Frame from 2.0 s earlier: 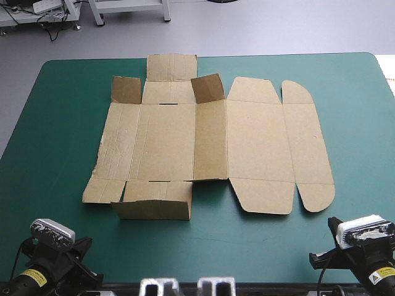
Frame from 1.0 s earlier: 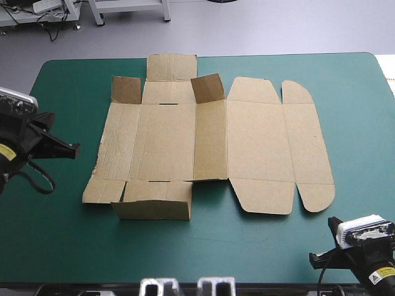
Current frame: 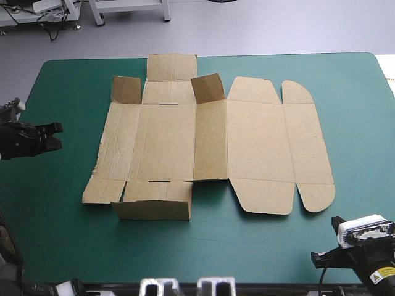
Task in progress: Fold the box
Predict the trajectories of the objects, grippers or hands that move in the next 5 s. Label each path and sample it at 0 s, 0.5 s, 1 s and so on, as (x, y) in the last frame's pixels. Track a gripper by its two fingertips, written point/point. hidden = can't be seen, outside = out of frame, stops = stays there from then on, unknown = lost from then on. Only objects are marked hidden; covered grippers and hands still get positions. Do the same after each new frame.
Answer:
brown cardboard box: (209, 139) (209, 139) (209, 139) (209, 139) (209, 139) (213, 139) (215, 138) (215, 141) (215, 151) (216, 166) (218, 182)
left gripper: (60, 142)/(60, 146) (67, 155)/(67, 159) (81, 155)/(71, 163) (95, 154)/(83, 163) (103, 155)/(92, 162) (116, 151)/(110, 157) (125, 150)/(122, 153) (125, 147)/(123, 150) (133, 136)/(131, 139) (156, 124)/(154, 128) (178, 112)/(178, 116)

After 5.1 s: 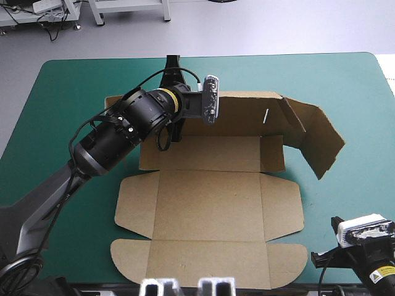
brown cardboard box: (218, 186) (217, 187) (218, 187) (218, 187) (218, 186) (218, 186) (215, 187) (207, 189) (206, 189) (208, 184) (211, 179)
left gripper: (183, 109)/(183, 113) (184, 113)/(184, 118) (181, 114)/(181, 119) (181, 112)/(181, 117) (182, 106)/(182, 112) (184, 103)/(184, 110) (182, 103)/(182, 109) (181, 102)/(181, 108) (181, 102)/(181, 108) (180, 101)/(180, 107) (178, 100)/(179, 106)
right gripper: (331, 219)/(336, 217) (344, 212)/(349, 209) (343, 141)/(346, 136) (324, 94)/(325, 89) (297, 75)/(296, 71) (287, 89)/(286, 86) (285, 107)/(284, 103) (277, 133)/(277, 129) (271, 146)/(271, 142) (264, 139)/(264, 136) (256, 128)/(255, 124)

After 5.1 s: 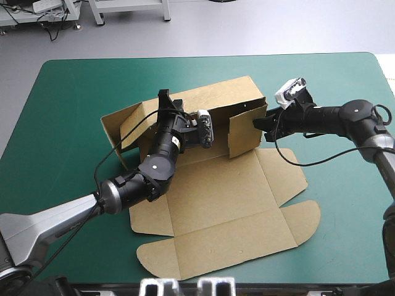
brown cardboard box: (212, 178) (214, 177) (213, 178) (212, 180) (210, 180) (211, 182) (221, 194) (227, 198) (229, 192) (229, 184) (229, 184)
left gripper: (178, 100)/(179, 106) (181, 100)/(182, 106) (182, 99)/(183, 105) (187, 98)/(189, 110) (201, 103)/(205, 125) (220, 102)/(228, 112) (140, 57)/(146, 60) (91, 75)/(93, 79) (79, 87)/(80, 91) (80, 91)/(81, 95) (79, 99)/(79, 102)
right gripper: (254, 125)/(253, 121) (252, 118)/(255, 114) (251, 113)/(262, 109) (249, 115)/(259, 110) (245, 114)/(255, 109) (249, 114)/(258, 110) (262, 125)/(270, 122) (270, 126)/(276, 123) (271, 110)/(279, 111) (270, 93)/(283, 98) (270, 103)/(287, 106)

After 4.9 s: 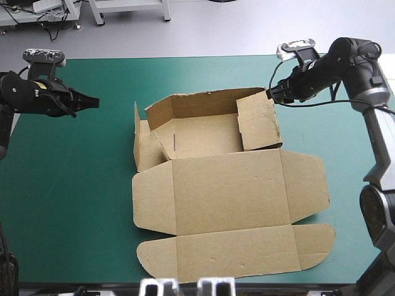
brown cardboard box: (229, 184) (229, 184) (227, 180) (217, 157) (212, 117) (214, 114) (216, 112) (220, 110) (224, 109) (227, 108) (227, 113)
left gripper: (79, 96)/(80, 100) (77, 106)/(78, 110) (75, 103)/(76, 107) (65, 86)/(66, 90) (66, 77)/(66, 81) (88, 67)/(89, 70) (111, 56)/(111, 60) (124, 54)/(124, 58) (134, 54)/(135, 58) (145, 56)/(146, 60) (158, 69)/(158, 74)
right gripper: (272, 97)/(289, 102) (264, 119)/(282, 117) (265, 121)/(276, 117) (262, 90)/(271, 89) (278, 46)/(288, 46) (279, 42)/(289, 42) (279, 38)/(289, 38) (280, 37)/(290, 37) (281, 37)/(291, 37) (282, 36)/(292, 36) (275, 42)/(285, 42)

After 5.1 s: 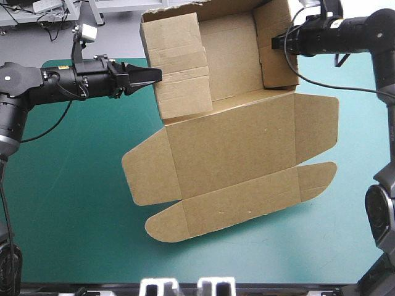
brown cardboard box: (226, 115) (209, 117) (210, 127) (218, 158) (215, 186) stops
left gripper: (162, 73)/(160, 78) (146, 73)/(142, 77) (144, 80)/(140, 83) (158, 109)/(153, 111) (163, 132)/(158, 132) (164, 133)/(159, 134) (167, 136)/(156, 136) (174, 138)/(152, 138) (170, 83)/(151, 84) (132, 115)/(127, 121) (114, 198)/(115, 202)
right gripper: (272, 43)/(282, 43) (256, 48)/(265, 48) (258, 58)/(267, 58) (257, 87)/(263, 87) (259, 124)/(264, 124) (257, 133)/(263, 131) (255, 131)/(266, 128) (251, 123)/(271, 117) (246, 97)/(264, 96) (253, 96)/(271, 95) (256, 120)/(269, 117)

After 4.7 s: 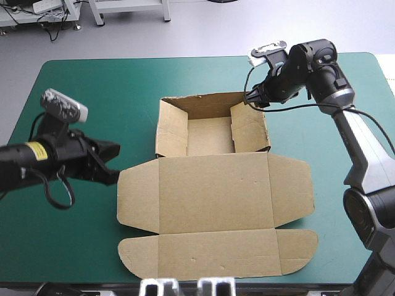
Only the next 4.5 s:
brown cardboard box: (215, 188) (215, 188) (268, 178) (323, 169) (335, 166) stops
left gripper: (118, 146)/(118, 151) (112, 227)/(112, 231) (111, 228)/(112, 231) (111, 226)/(112, 230) (110, 224)/(111, 228) (109, 222)/(110, 226) (107, 220)/(109, 224) stops
right gripper: (256, 107)/(274, 102) (257, 128)/(267, 125) (318, 124)/(324, 122) (381, 119)/(382, 119) (394, 107)/(394, 108) (393, 92)/(394, 94) (392, 78)/(394, 80) (370, 141)/(377, 140) (349, 203)/(359, 199) (342, 225)/(348, 222)

